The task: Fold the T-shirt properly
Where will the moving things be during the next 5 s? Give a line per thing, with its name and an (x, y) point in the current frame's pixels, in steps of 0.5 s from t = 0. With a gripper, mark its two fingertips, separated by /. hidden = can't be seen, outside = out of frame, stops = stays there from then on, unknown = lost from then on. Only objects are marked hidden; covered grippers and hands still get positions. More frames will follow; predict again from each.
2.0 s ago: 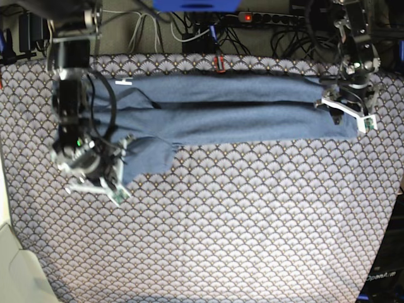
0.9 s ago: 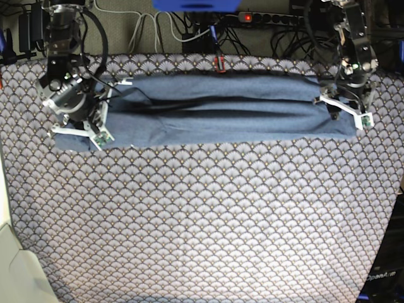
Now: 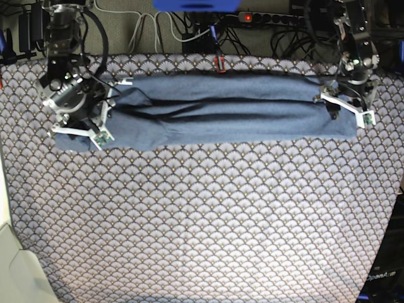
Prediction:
blue T-shirt: (200, 110) (201, 111) (200, 111) (198, 112) (190, 112) (181, 112) (171, 112) (162, 113) (162, 113) (160, 112) (158, 112)
robot's left gripper: (352, 113)/(332, 118) (360, 108)/(341, 115) (355, 111)/(336, 117) (349, 113)/(330, 119) (335, 119)/(333, 119) (301, 122)/(299, 122) (254, 130)/(251, 129) (233, 132)/(230, 132) (218, 145)/(215, 145) (195, 141)/(192, 140) (177, 136)/(174, 136)

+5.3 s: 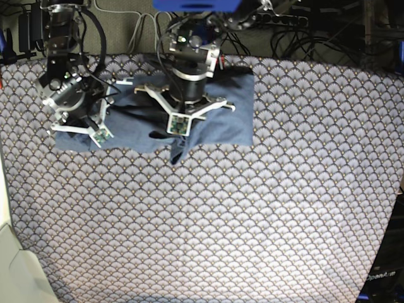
robot's left gripper: (178, 133)/(170, 132) (165, 125)/(151, 121) (206, 126)/(190, 123) (258, 126)/(226, 126) (278, 131)/(246, 132) (291, 137)/(260, 139) (291, 138)/(260, 140) (291, 137)/(260, 139) (291, 133)/(259, 134) (290, 132)/(258, 134) (288, 123)/(257, 125)
robot's right gripper: (105, 114)/(90, 126) (106, 112)/(90, 124) (105, 113)/(89, 125) (78, 125)/(59, 135) (79, 128)/(57, 137) (75, 126)/(55, 133) (70, 117)/(50, 123) (75, 113)/(54, 119) (81, 113)/(60, 119) (78, 115)/(71, 117) (68, 120)/(66, 120)

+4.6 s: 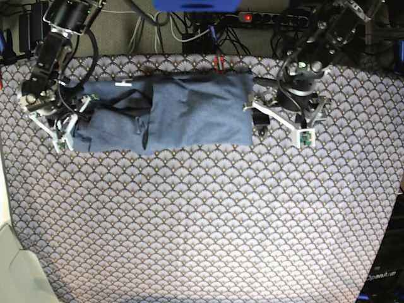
blue T-shirt: (159, 112) (159, 112) (159, 112) (165, 112) (165, 112) (169, 113) (189, 113) (200, 112) stops
robot's left gripper: (290, 132)/(258, 134) (288, 123)/(257, 124) (288, 115)/(257, 117) (309, 116)/(279, 120) (321, 113)/(292, 119) (325, 116)/(296, 122) (323, 115)/(295, 121) (323, 107)/(294, 113) (333, 102)/(305, 109) stops
robot's right gripper: (76, 116)/(74, 116) (65, 125)/(63, 126) (68, 118)/(66, 119) (87, 130)/(85, 131) (118, 127)/(115, 128) (142, 128)/(139, 130) (202, 121)/(200, 123) (233, 107)/(231, 109) (234, 120)/(233, 122) (236, 120)/(232, 127) (274, 108)/(265, 132)

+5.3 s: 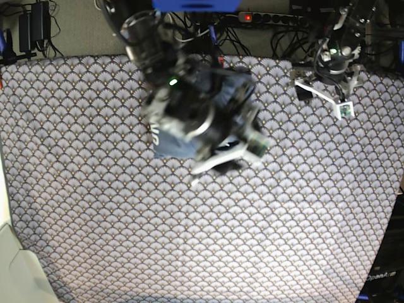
robot's left gripper: (332, 95)/(304, 101) (332, 92)/(304, 99) (333, 92)/(305, 99) (333, 92)/(305, 99) (333, 92)/(305, 99) (333, 92)/(305, 99) (333, 93)/(305, 99) (340, 94)/(313, 102) (340, 96)/(312, 104) (342, 96)/(314, 103) (342, 94)/(314, 101)
robot's right gripper: (258, 138)/(245, 162) (236, 128)/(221, 149) (243, 122)/(226, 145) (246, 114)/(230, 135) (241, 119)/(225, 140) (241, 118)/(226, 138) (235, 127)/(234, 128) (237, 140)/(237, 141) (251, 135)/(250, 136) (254, 133)/(252, 135) (270, 142)/(261, 153)

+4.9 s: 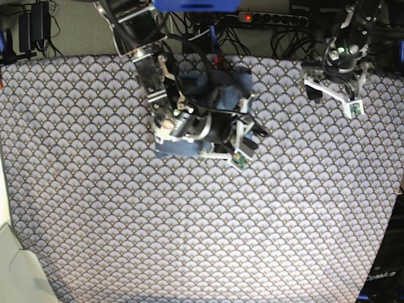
robot's left gripper: (342, 94)/(314, 101) (342, 94)/(314, 102) (343, 102)/(315, 110) (353, 107)/(325, 113) (353, 106)/(325, 112) (352, 103)/(324, 109) (360, 107)/(331, 112) stops
robot's right gripper: (266, 133)/(257, 144) (227, 157)/(217, 169) (170, 128)/(160, 135) (162, 118)/(146, 128) (185, 111)/(170, 120) (185, 120)/(169, 129) (230, 101)/(215, 112) (228, 113)/(213, 122) (231, 107)/(217, 115) (246, 109)/(244, 110) (251, 113)/(250, 114)

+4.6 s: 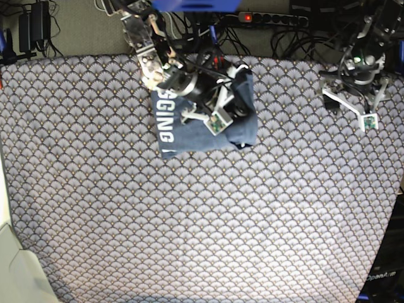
robot's left gripper: (362, 108)/(334, 112) (362, 108)/(333, 112) (362, 108)/(333, 112) (361, 108)/(333, 112) (361, 102)/(332, 106) (361, 102)/(332, 106) (361, 102)/(332, 106) (343, 107)/(338, 108) (266, 83)/(265, 83) (250, 67)/(249, 67) (246, 83)/(246, 83)
robot's right gripper: (246, 111)/(244, 113) (253, 111)/(251, 113) (268, 92)/(256, 107) (249, 109)/(235, 125) (222, 136)/(216, 143) (220, 137)/(219, 138) (225, 133)/(224, 134) (189, 136)/(188, 137) (141, 125)/(140, 126) stops

